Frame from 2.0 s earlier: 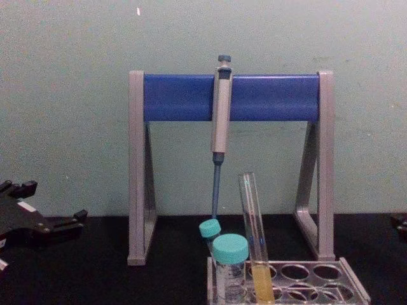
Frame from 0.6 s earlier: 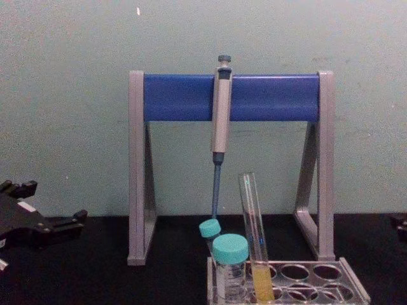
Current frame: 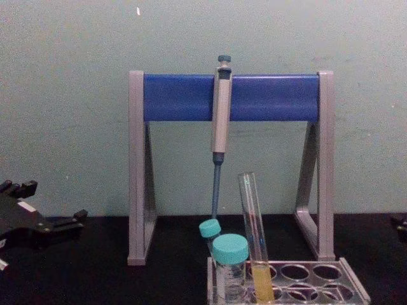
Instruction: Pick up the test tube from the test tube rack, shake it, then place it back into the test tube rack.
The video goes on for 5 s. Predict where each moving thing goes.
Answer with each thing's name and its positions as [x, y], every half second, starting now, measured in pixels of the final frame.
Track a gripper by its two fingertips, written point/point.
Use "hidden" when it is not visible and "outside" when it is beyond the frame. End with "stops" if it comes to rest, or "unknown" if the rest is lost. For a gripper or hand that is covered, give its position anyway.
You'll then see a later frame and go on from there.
robot's right gripper: [396, 218]/outside [396, 217]/outside [401, 232]/outside [358, 244]/[401, 218] [280, 228]/[322, 205] [233, 223]/[276, 204] [224, 225]/[268, 207] [222, 227]/[266, 208] [225, 224]/[262, 209] [239, 219]/[252, 213] [241, 218]/[251, 214]

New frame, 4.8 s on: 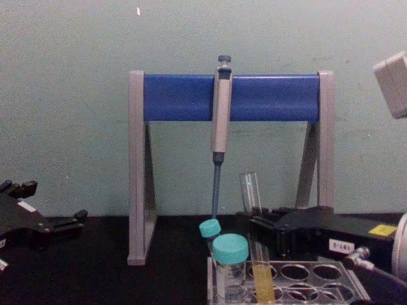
glass test tube with yellow liquid: [259, 248] [261, 241] [276, 219] [282, 173] [288, 127] [302, 141] [316, 155] [312, 153] [303, 146] [295, 144] [288, 160]
robot's right gripper: [241, 218]/[251, 214] [244, 211]/[254, 207] [264, 180]/[274, 176] [276, 112]/[287, 109] [277, 90]/[288, 88] [276, 93]/[287, 90] [312, 112]/[323, 109] [264, 107]/[275, 104] [271, 102]/[282, 100] [296, 108]/[307, 105] [300, 136]/[310, 131]

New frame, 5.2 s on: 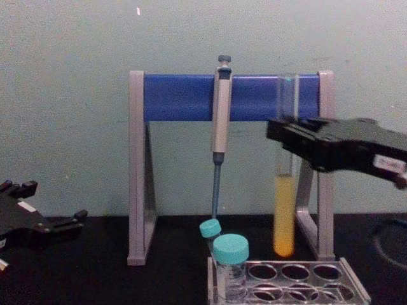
glass test tube with yellow liquid: [286, 166] [278, 135] [298, 142] [301, 149] [285, 140] [287, 133] [288, 134] [287, 130] [282, 173] [280, 200] [278, 215]
robot's right gripper: [272, 124]/[282, 120] [268, 98]/[278, 96] [287, 106]/[298, 103] [313, 116]/[324, 112] [258, 97]/[269, 94] [277, 97]/[288, 95] [277, 98]/[288, 95] [276, 89]/[286, 86] [271, 130]/[281, 126] [271, 157]/[281, 152] [271, 169]/[281, 164]

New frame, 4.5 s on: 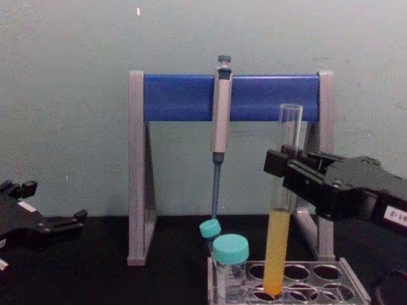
glass test tube with yellow liquid: [280, 200] [278, 215] [276, 230] [273, 245] [270, 254] [268, 254] [261, 250] stops
robot's right gripper: [271, 157]/[281, 152] [271, 169]/[281, 164] [265, 188]/[275, 183] [261, 209]/[271, 203] [258, 223]/[268, 217] [259, 226]/[269, 219] [253, 230]/[271, 219] [242, 235]/[280, 212] [240, 237]/[283, 210] [287, 118]/[336, 101] [385, 188]/outside

